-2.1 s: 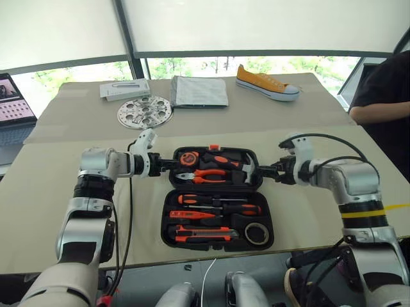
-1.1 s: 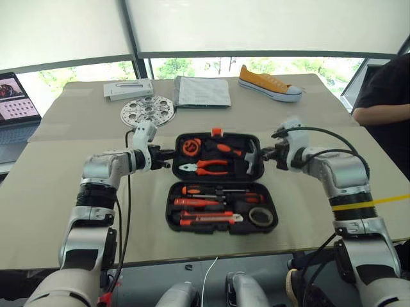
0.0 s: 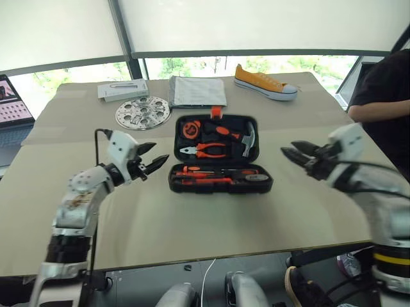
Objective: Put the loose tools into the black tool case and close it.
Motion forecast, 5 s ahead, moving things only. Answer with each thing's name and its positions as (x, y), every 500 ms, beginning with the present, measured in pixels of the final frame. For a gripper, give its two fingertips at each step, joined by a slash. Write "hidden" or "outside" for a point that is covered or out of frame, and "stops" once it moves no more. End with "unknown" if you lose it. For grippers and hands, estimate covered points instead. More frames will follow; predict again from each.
black tool case: (219, 155) (220, 164) (221, 164) (220, 164) (220, 164) (219, 169) (217, 182) (215, 187) (215, 187) (217, 187) (220, 176)
left gripper: (156, 143)/(170, 155) (164, 149)/(174, 160) (176, 147)/(183, 156) (176, 154)/(182, 161) (173, 169)/(175, 173) (173, 184)/(172, 186) (167, 203)/(166, 206) (154, 193)/(154, 195) (181, 154)/(181, 157) (181, 153)/(180, 157) (178, 146)/(178, 149)
right gripper: (291, 142)/(280, 148) (277, 153)/(268, 161) (259, 155)/(252, 163) (262, 161)/(257, 167) (266, 168)/(265, 171) (265, 179)/(265, 182) (266, 202)/(266, 206) (282, 190)/(281, 192) (257, 154)/(257, 158) (256, 152)/(256, 155) (260, 141)/(261, 144)

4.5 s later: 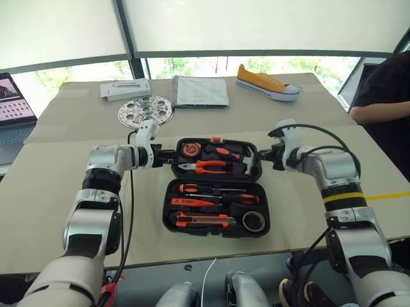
black tool case: (217, 187) (220, 176) (224, 164) (227, 172) (227, 193) (233, 192) (236, 191) (238, 193) stops
left gripper: (181, 153)/(180, 157) (178, 146)/(178, 149) (175, 139)/(176, 142) (166, 151)/(175, 162) (131, 198)/(136, 212) (170, 166)/(171, 170) (195, 173)/(194, 176) (208, 185)/(207, 188) (223, 187)/(222, 190) (232, 189)/(230, 192) (238, 191)/(236, 194)
right gripper: (256, 152)/(256, 155) (260, 141)/(261, 144) (265, 130)/(265, 133) (284, 149)/(276, 157) (297, 212)/(291, 225) (278, 220)/(277, 222) (264, 203)/(263, 206) (269, 205)/(268, 208) (269, 215)/(268, 217) (269, 215)/(268, 217) (262, 207)/(261, 210)

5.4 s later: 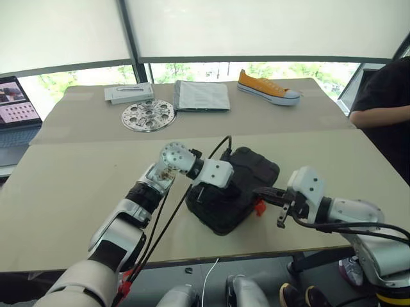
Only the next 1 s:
right gripper: (253, 190)/(254, 193) (262, 214)/(262, 216) (255, 208)/(254, 210)

